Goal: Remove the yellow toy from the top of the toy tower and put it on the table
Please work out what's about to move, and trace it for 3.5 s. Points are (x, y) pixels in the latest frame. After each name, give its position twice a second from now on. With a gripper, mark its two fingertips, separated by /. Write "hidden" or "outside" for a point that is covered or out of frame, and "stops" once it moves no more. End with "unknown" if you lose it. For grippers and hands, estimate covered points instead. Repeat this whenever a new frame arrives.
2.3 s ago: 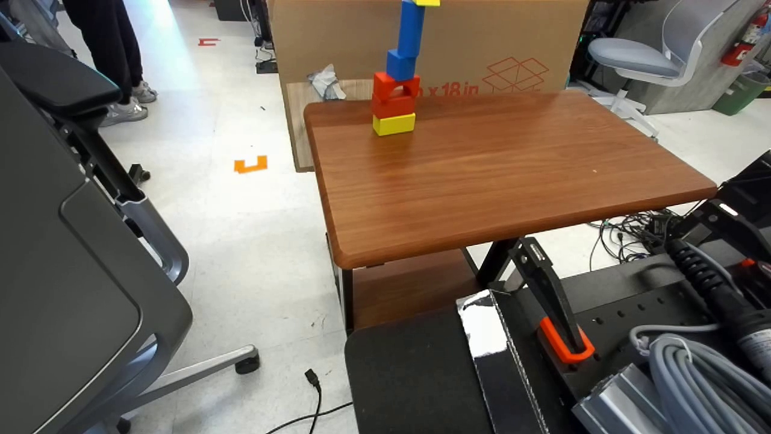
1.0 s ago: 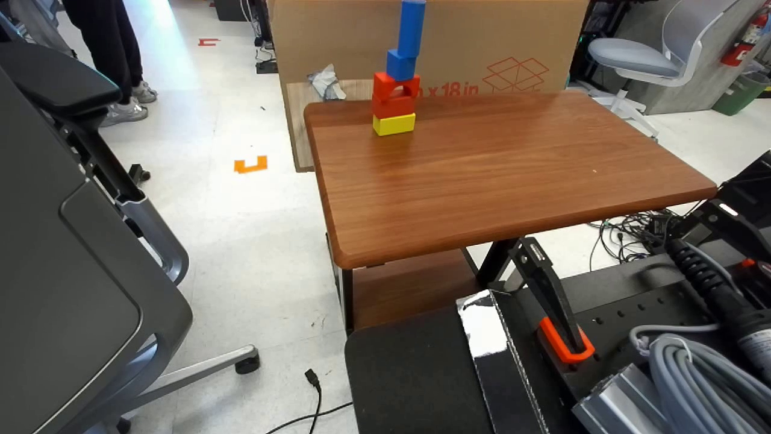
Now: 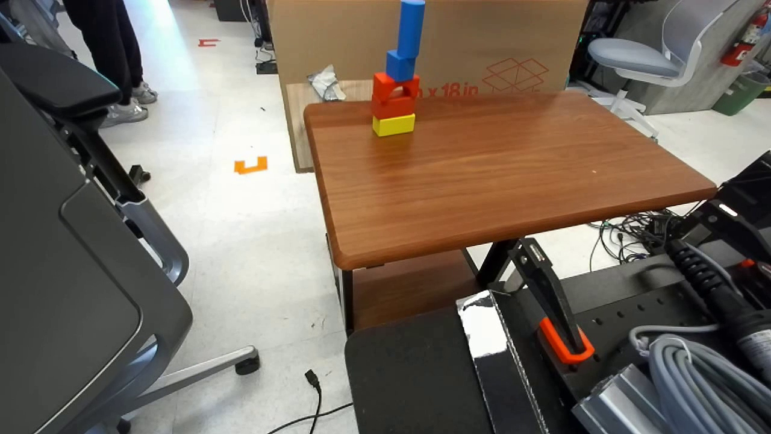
yellow triangular block: hidden hidden (513, 80) (516, 108) (520, 123) stops
black robot gripper: outside outside (500, 81)/(522, 78) (504, 110)/(525, 107) (502, 117)/(535, 113) outside outside outside

